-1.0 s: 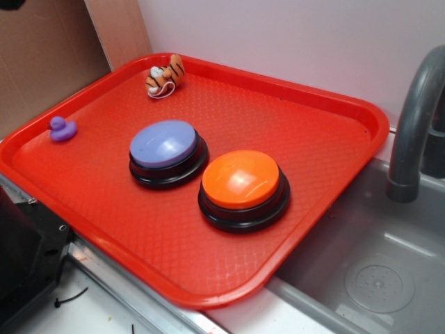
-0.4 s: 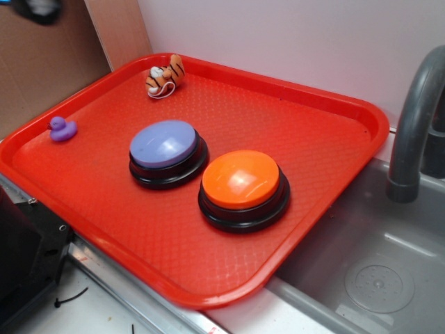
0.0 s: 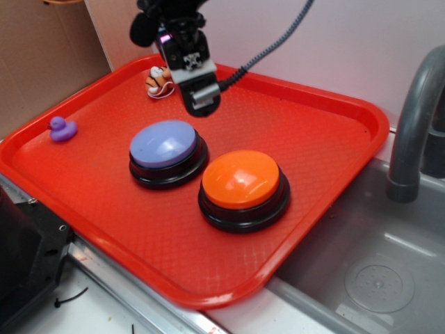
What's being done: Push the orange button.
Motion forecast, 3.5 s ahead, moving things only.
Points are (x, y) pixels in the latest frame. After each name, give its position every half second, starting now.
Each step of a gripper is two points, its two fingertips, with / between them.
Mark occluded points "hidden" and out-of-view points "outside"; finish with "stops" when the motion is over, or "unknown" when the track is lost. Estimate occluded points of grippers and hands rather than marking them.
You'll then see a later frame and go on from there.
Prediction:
robot's right gripper: (195, 68)/(216, 107) (234, 99)/(257, 139) (269, 146)/(288, 194) (254, 162)/(270, 206) (252, 153)/(268, 195) (258, 106)/(277, 147) (258, 96)/(278, 137) (254, 96)/(274, 138)

